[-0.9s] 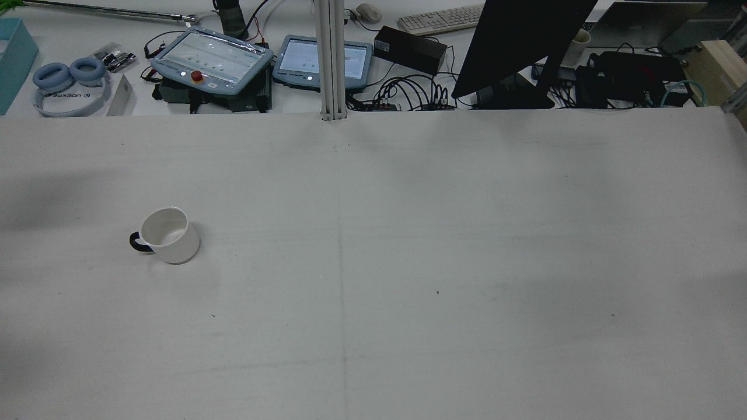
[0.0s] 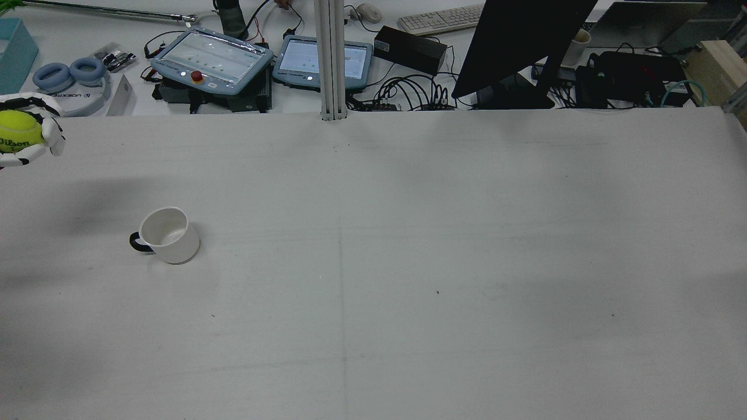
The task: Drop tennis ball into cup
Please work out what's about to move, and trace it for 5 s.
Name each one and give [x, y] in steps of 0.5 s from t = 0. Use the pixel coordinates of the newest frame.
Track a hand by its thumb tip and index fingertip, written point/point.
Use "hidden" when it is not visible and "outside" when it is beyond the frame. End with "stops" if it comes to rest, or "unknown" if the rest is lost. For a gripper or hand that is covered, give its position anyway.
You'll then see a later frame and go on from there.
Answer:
yellow tennis ball: [17, 132] [66, 151] [114, 170] [144, 184] [148, 190] [147, 192] [137, 190] [133, 193] [140, 198] [164, 214] [174, 224]
five-fingered robot hand: [45, 147]/[62, 116] [92, 166]/[109, 134] [138, 185]/[157, 153] [168, 199]/[188, 165] [170, 205]/[194, 163] [167, 206]/[195, 160] [156, 202]/[185, 153] [151, 205]/[182, 157] [152, 208]/[182, 161] [150, 199]/[182, 157] [121, 180]/[154, 137]

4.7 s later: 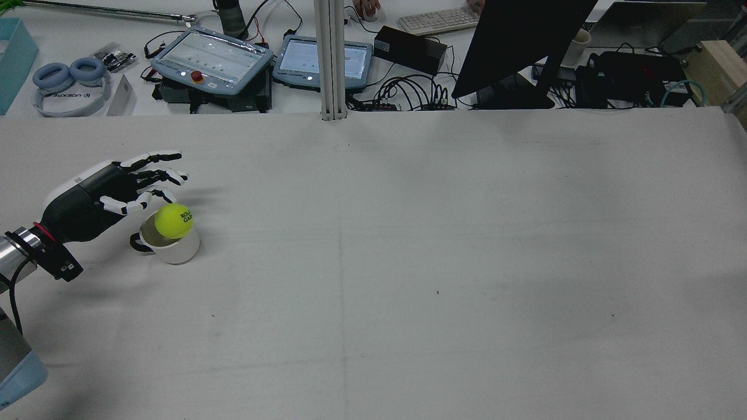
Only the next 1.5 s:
yellow tennis ball: [174, 220] [174, 226] [173, 231] [173, 237]
five-fingered robot hand: [149, 195]/[182, 155] [102, 170]/[134, 124] [54, 145]/[86, 93] [6, 120]/[38, 62]

